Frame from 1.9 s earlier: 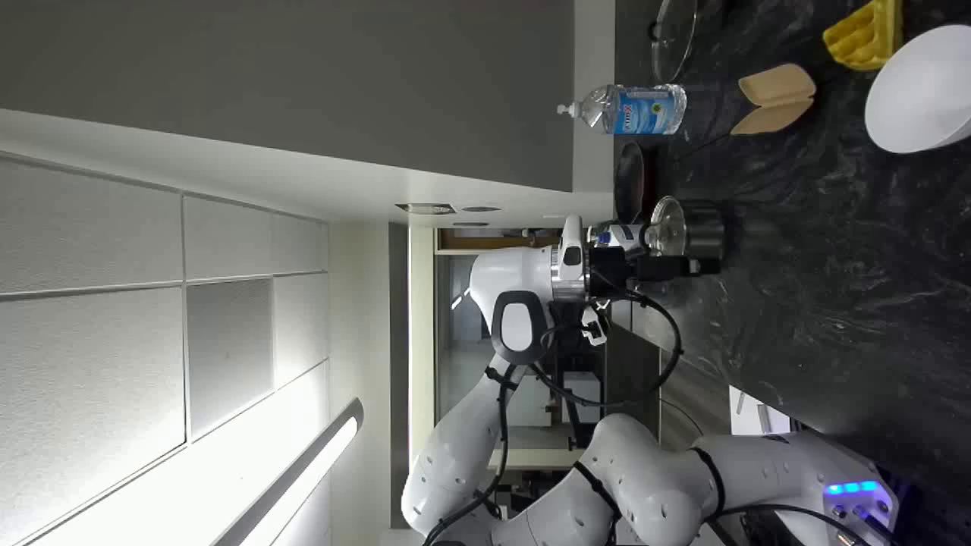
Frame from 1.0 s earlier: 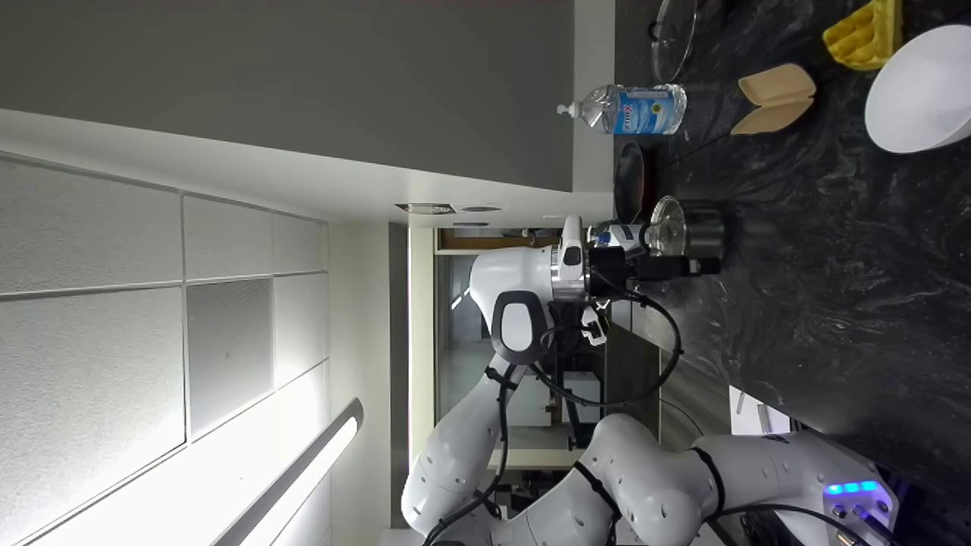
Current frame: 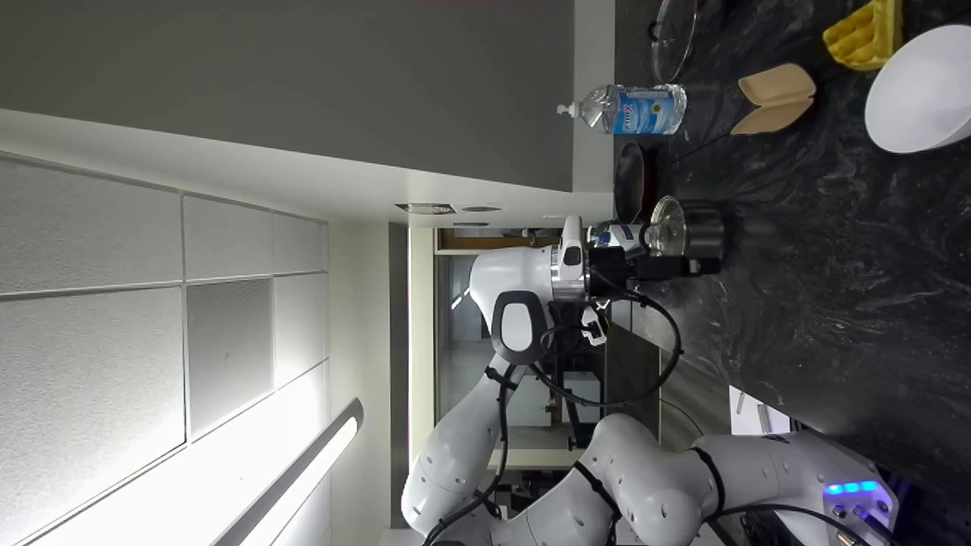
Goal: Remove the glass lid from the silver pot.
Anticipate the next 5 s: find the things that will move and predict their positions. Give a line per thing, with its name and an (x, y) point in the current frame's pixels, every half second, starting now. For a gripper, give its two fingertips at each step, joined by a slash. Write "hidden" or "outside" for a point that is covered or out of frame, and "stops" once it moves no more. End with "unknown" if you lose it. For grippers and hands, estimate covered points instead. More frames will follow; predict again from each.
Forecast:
gripper: (718, 264)/(701, 269) (718, 264)/(701, 269) (718, 264)/(701, 269) (718, 264)/(701, 269) (718, 264)/(701, 269) (718, 264)/(701, 269) (715, 263)/(699, 269) (701, 250)/(688, 262) (686, 234)/(675, 254) (678, 223)/(666, 247) (666, 216)/(655, 242)

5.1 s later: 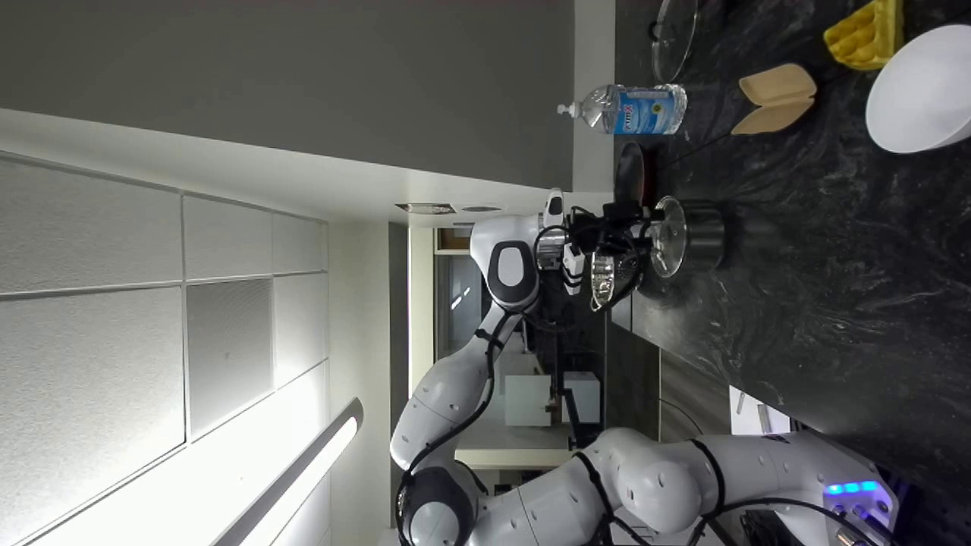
gripper: (662, 214)/(652, 241) (653, 208)/(642, 235) (645, 206)/(635, 233) (643, 203)/(634, 231) (643, 205)/(633, 229) (649, 207)/(637, 226) (652, 213)/(639, 226) (654, 217)/(641, 229) (656, 227)/(643, 238) (659, 238)/(652, 242) (656, 241)/(654, 243)

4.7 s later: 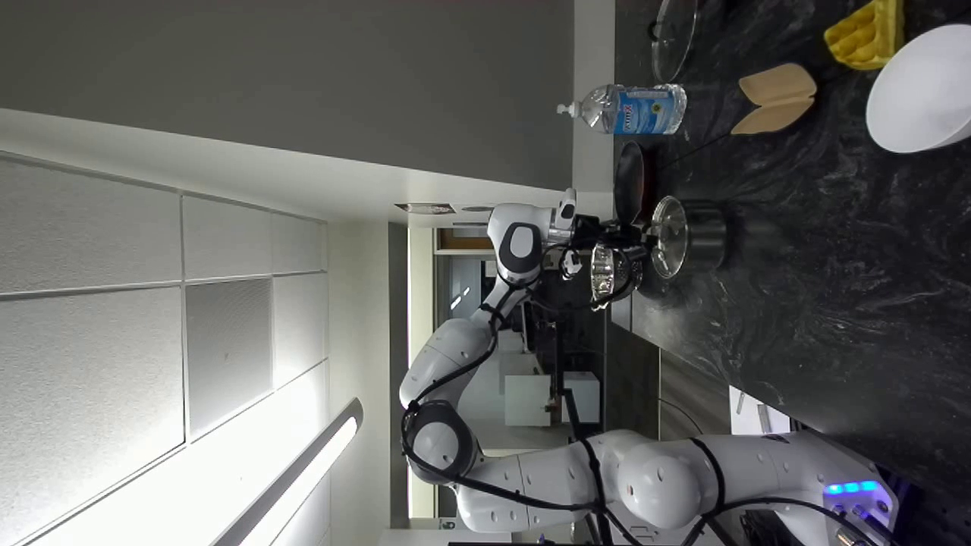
glass lid with black knob: (666, 237) (667, 237) (667, 237) (661, 234) (653, 224) (653, 212) (661, 202) (671, 197) (684, 197) (696, 205) (703, 210)
gripper: (657, 240)/(654, 243) (656, 241)/(654, 243) (656, 240)/(654, 242) (648, 238)/(646, 239) (637, 230)/(636, 232) (639, 217)/(637, 218) (647, 209)/(645, 210) (654, 206)/(652, 206) (667, 204)/(664, 205) (680, 212)/(677, 212) (684, 216)/(681, 216)

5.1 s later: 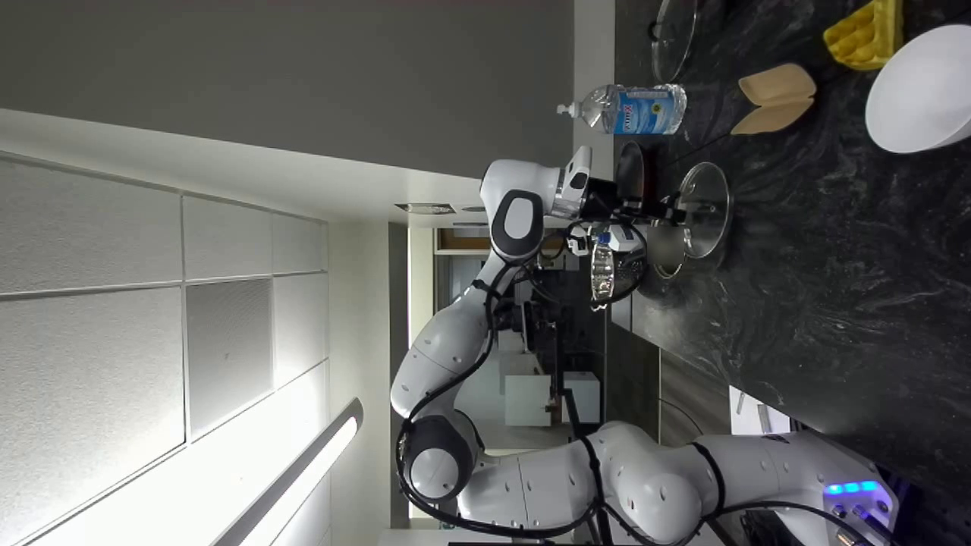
glass lid with black knob: (704, 211) (714, 212) (730, 232) (738, 242) (749, 233) (761, 223) stops
gripper: (685, 216)/(682, 216) (696, 217)/(692, 217) (711, 237)/(708, 237) (719, 247)/(716, 246) (730, 234)/(726, 234) (737, 231)/(725, 231) (738, 232)/(722, 231) (715, 234)/(694, 233) (671, 218)/(655, 222) (647, 200)/(633, 205) (639, 194)/(626, 200)

